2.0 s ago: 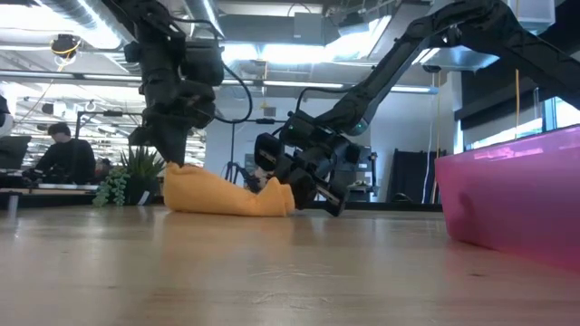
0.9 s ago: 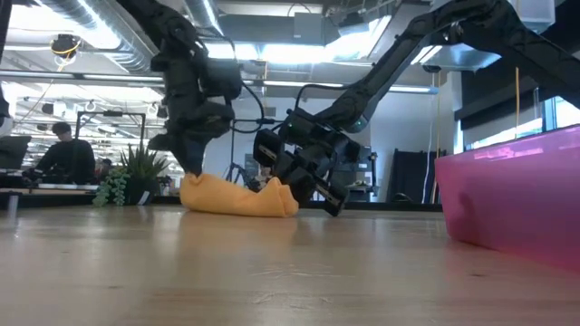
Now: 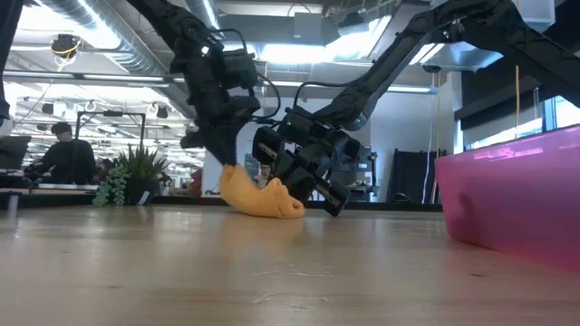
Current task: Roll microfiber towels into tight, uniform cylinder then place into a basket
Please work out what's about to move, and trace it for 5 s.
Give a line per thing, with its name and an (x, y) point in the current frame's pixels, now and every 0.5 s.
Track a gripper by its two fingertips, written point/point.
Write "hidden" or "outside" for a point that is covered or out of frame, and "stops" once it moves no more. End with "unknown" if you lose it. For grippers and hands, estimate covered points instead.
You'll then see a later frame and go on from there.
orange microfiber towel: (256, 196) (271, 200) (272, 200) (267, 200) (263, 200) (264, 197) (263, 198) (258, 202) (257, 199) stops
robot's left gripper: (233, 168)/(233, 168) (253, 179)/(253, 179) (247, 190)/(247, 190) (233, 184)/(233, 184) (217, 204)/(217, 204) (199, 214)/(199, 214) (196, 218)/(196, 218) (198, 207)/(198, 207) (211, 178)/(211, 178) (243, 162)/(243, 162) (240, 172)/(240, 172)
robot's right gripper: (269, 214)/(270, 215) (270, 215)/(271, 215) (270, 211)/(271, 212) (274, 198)/(274, 199) (276, 193)/(277, 194) (282, 173)/(283, 174) (288, 185)/(289, 186) (292, 206)/(293, 207) (298, 214)/(299, 215) stops

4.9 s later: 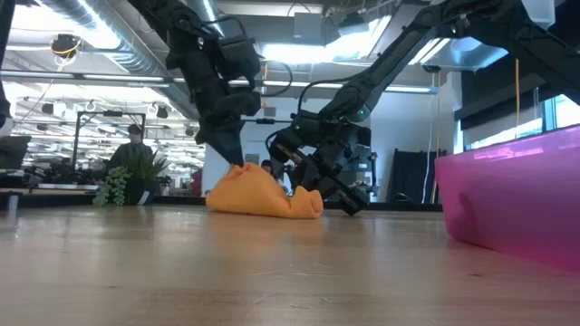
orange microfiber towel: (259, 195) (260, 200) (261, 204) (261, 204) (264, 202) (270, 200) (271, 200) (273, 200) (281, 200) stops
robot's left gripper: (242, 165)/(242, 165) (232, 197)/(232, 197) (228, 208)/(228, 208) (228, 209)/(228, 209) (228, 209)/(228, 209) (228, 209)/(228, 209) (234, 208)/(234, 208) (236, 208)/(236, 208) (244, 205)/(244, 205) stops
robot's right gripper: (298, 217)/(299, 218) (298, 217)/(299, 218) (292, 213)/(295, 215) (291, 214)/(295, 218) (287, 203)/(300, 213) (307, 177)/(319, 186) (312, 126)/(320, 134) (301, 114)/(305, 121) (288, 105)/(292, 113) (283, 127)/(291, 138) (287, 172)/(299, 179)

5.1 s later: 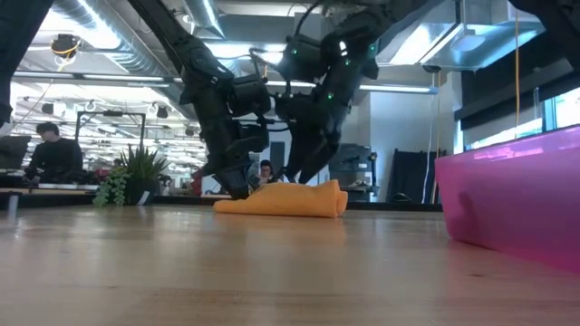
orange microfiber towel: (283, 200) (283, 200) (283, 199) (283, 199) (284, 198) (283, 197) (282, 197) (277, 196) (304, 152) (405, 125) (506, 98)
robot's left gripper: (247, 204)/(247, 204) (247, 204)/(247, 204) (247, 203)/(247, 203) (247, 203)/(247, 203) (248, 203)/(248, 203) (254, 200)/(254, 200) (252, 200)/(256, 200) (236, 152)/(240, 150) (211, 87)/(214, 82) (200, 61)/(202, 56) (201, 61)/(203, 56)
robot's right gripper: (288, 175)/(300, 181) (289, 206)/(298, 210) (284, 217)/(293, 213) (287, 218)/(295, 214) (290, 216)/(290, 216) (285, 215)/(285, 215) (283, 215)/(284, 214) (284, 214)/(284, 214) (307, 160)/(307, 161) (382, 58)/(382, 60) outside

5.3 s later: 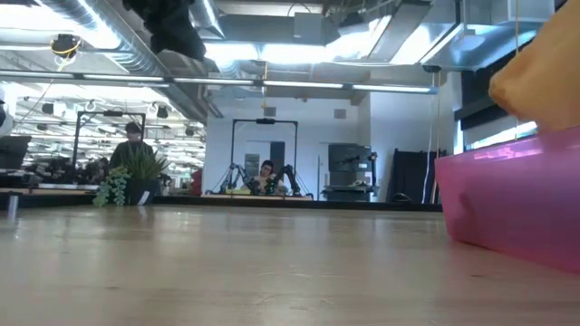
orange microfiber towel: (566, 81) (559, 88) (552, 95) (544, 91) (517, 86) (534, 128) (544, 165) (542, 188) (540, 199) (541, 194) (546, 183)
robot's left gripper: (204, 58)/(206, 52) (209, 40)/(207, 31) (209, 40)/(207, 31) (213, 36)/(212, 27) (218, 30)/(217, 21) (218, 30)/(217, 21) (218, 30)/(217, 21) (218, 30)/(217, 22) (217, 24)/(215, 14) stops
robot's right gripper: outside outside outside outside (548, 90)/(546, 89) outside outside outside outside outside outside

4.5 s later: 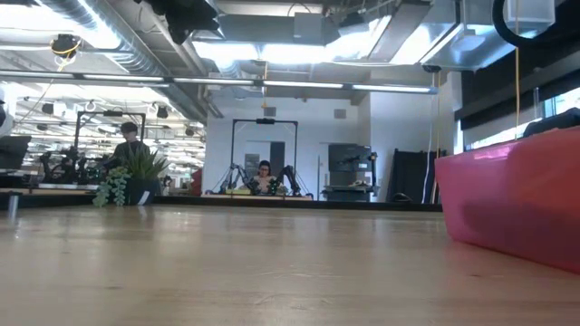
orange microfiber towel: (541, 194) (546, 183) (550, 167) (548, 174) stops
robot's left gripper: (217, 24)/(215, 14) (217, 24)/(215, 14) (217, 24)/(215, 14) (217, 24)/(215, 14) (217, 24)/(215, 15) (198, 1)/outside outside outside (127, 17)/(127, 17) (147, 54)/(147, 54) (146, 69)/(146, 69)
robot's right gripper: outside outside outside outside outside/(578, 17) outside/(440, 5) outside (402, 14)/(401, 14) (410, 30)/(410, 31) (423, 57)/(423, 57) (417, 74)/(417, 75)

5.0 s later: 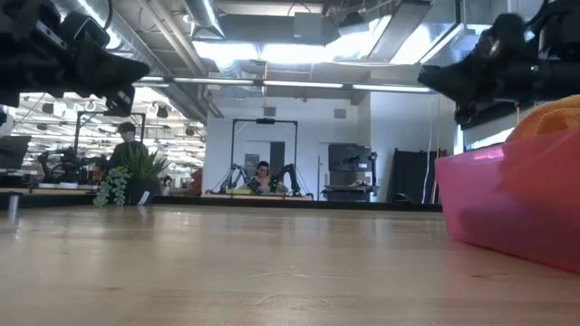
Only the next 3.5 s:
robot's left gripper: (146, 69)/(146, 69) (159, 79)/(158, 79) stops
robot's right gripper: (417, 74)/(417, 75) (416, 117)/(416, 120) (416, 117)/(416, 120) (416, 117)/(416, 120) (429, 75)/(429, 79) (458, 28)/(457, 33) stops

